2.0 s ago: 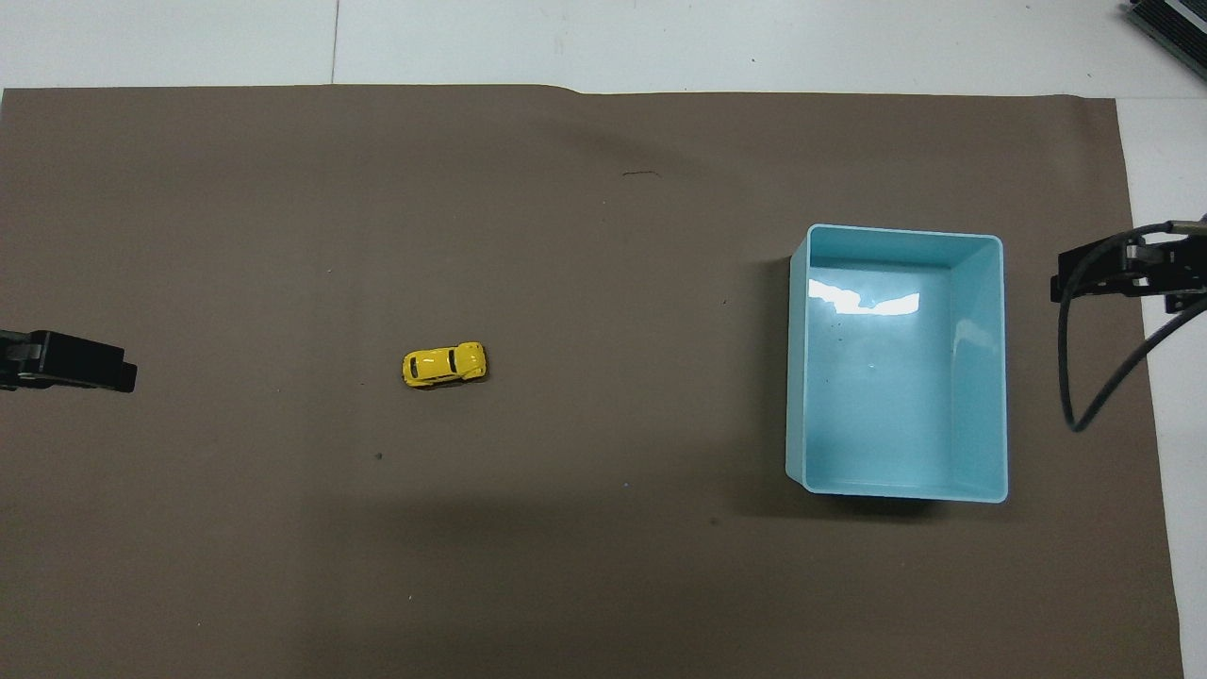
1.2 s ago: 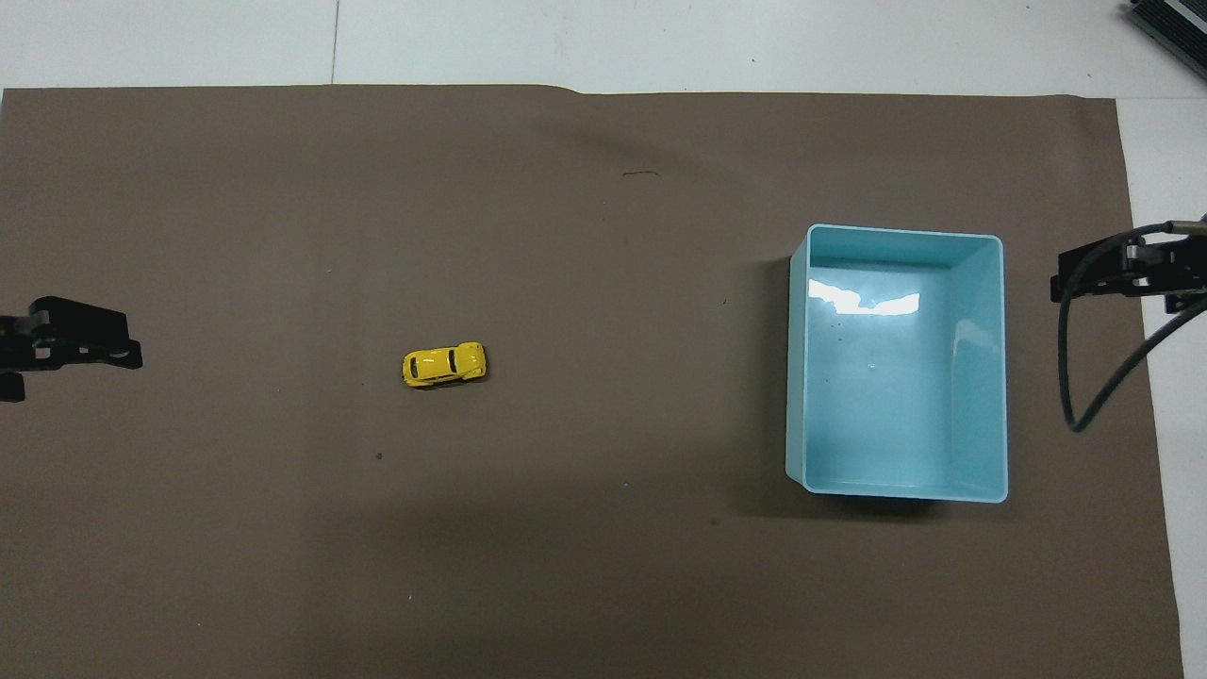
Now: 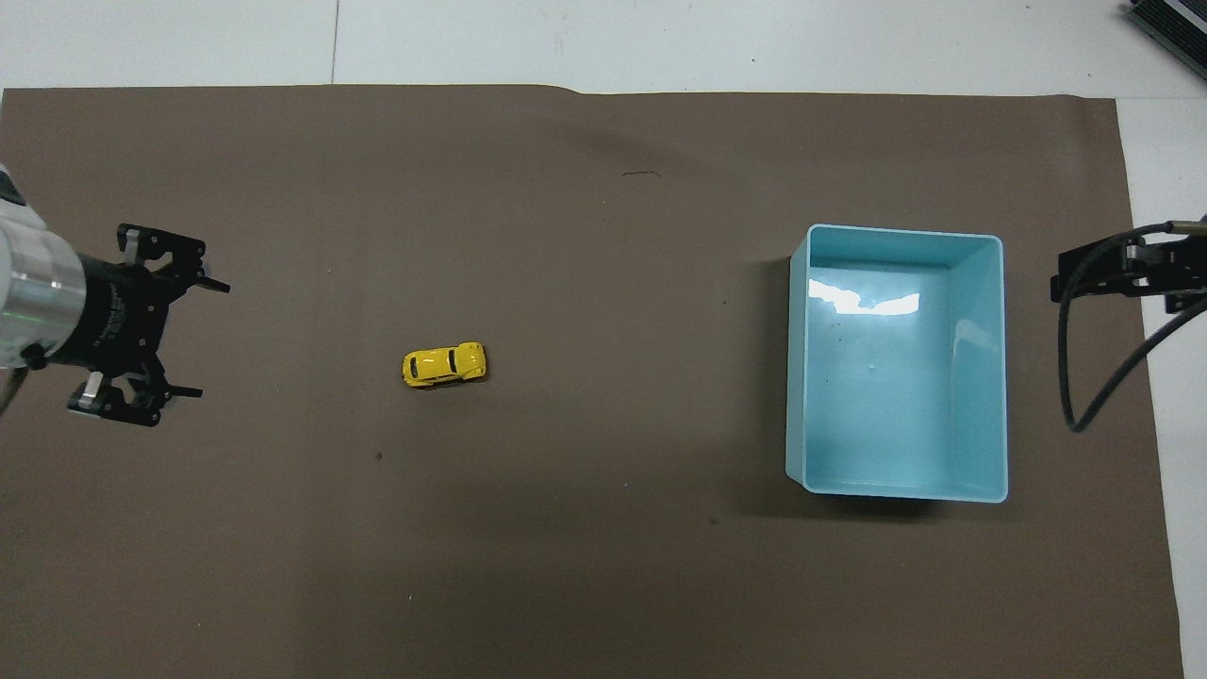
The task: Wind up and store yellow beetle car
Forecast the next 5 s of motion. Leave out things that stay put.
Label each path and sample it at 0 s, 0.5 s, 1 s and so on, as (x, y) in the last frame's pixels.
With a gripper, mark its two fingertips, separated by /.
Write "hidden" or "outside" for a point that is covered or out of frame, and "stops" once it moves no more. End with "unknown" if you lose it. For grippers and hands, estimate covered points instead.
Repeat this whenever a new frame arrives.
yellow toy beetle car: (445, 364) (445, 364) (445, 364) (445, 364) (445, 364) (445, 364) (445, 364) (437, 358) (406, 360) (368, 364) (378, 363)
robot's left gripper: (215, 290)/(189, 386) (256, 286)/(272, 372) (324, 300)/(353, 371) (397, 329)/(422, 392) (426, 336)/(447, 401) (423, 327)/(444, 390) (423, 323)/(443, 385) (429, 342)/(436, 372) (393, 345)/(400, 375) (354, 350)/(361, 380) (342, 342)/(353, 390)

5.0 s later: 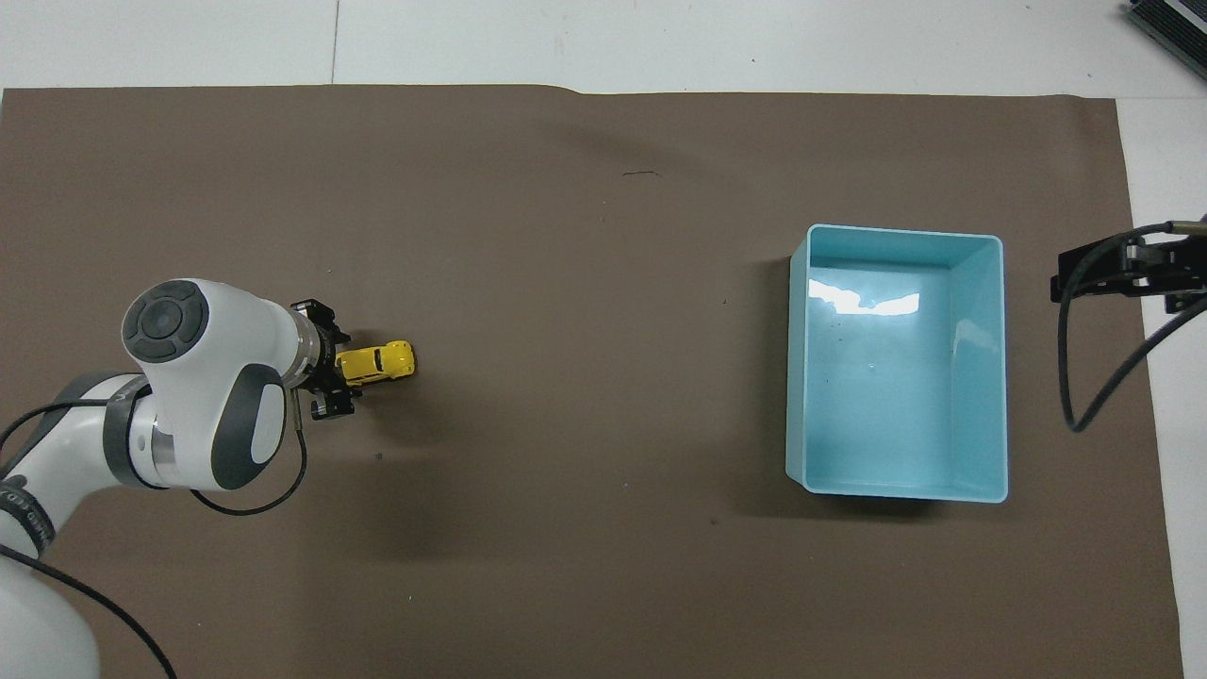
yellow toy beetle car: (375, 364) (484, 341) (669, 295) (741, 277) stops
robot's left gripper: (342, 343)/(353, 390) (335, 297)/(351, 364) (324, 259)/(344, 330) (293, 207)/(316, 290) (266, 190)/(265, 285) (170, 156)/(152, 258) (126, 138)/(79, 232) (122, 191)/(36, 248) (127, 267)/(23, 286) (146, 307)/(41, 311) (144, 308)/(39, 310)
robot's right gripper: (1169, 299)/(1061, 289) (1169, 299)/(1061, 289) (1169, 299)/(1061, 289) (1169, 299)/(1061, 289) (1200, 303)/(1091, 288) (1185, 302)/(1078, 288) (1097, 295)/(999, 267) (1017, 281)/(946, 223) (905, 290)/(873, 217) (798, 289)/(796, 216) (751, 295)/(750, 228)

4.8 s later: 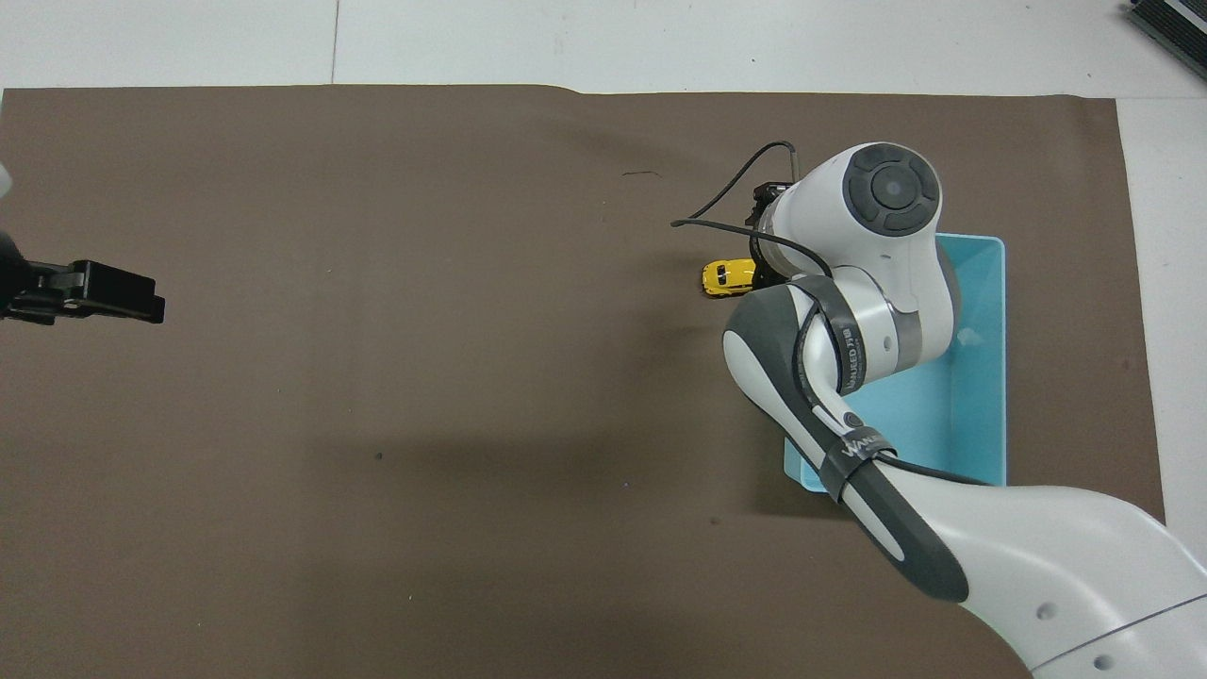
yellow toy beetle car: (741, 277) (741, 277) (729, 280) (717, 282) (719, 277) (749, 265) (785, 265) (844, 279) (905, 294) (909, 344) (901, 374)
robot's left gripper: (153, 309)/(48, 312) (127, 313)/(20, 310) stops
robot's right gripper: (754, 295)/(756, 226) (749, 294)/(748, 229) (749, 298)/(744, 249) (718, 299)/(712, 266) (733, 289)/(726, 252) (775, 282)/(760, 242) (832, 281)/(802, 247) (899, 294)/(857, 273) (939, 318)/(895, 308) (934, 365)/(895, 360) (920, 378)/(884, 376)

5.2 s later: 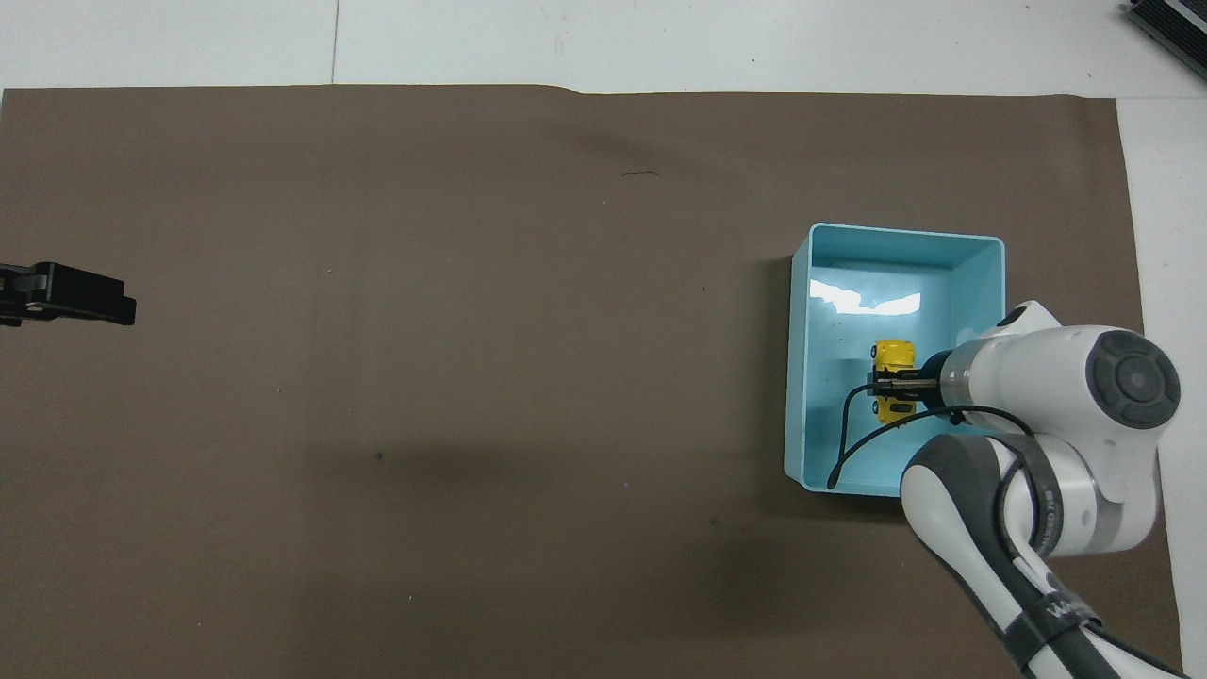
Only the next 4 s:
yellow toy beetle car: (894, 381) (877, 402) stops
robot's right gripper: (911, 388)/(876, 386) (893, 405)/(860, 404) (916, 401)/(851, 402) (972, 357)/(896, 359) (1064, 347)/(976, 342) (1123, 358)/(1025, 348) (1164, 344)/(1056, 328) stops

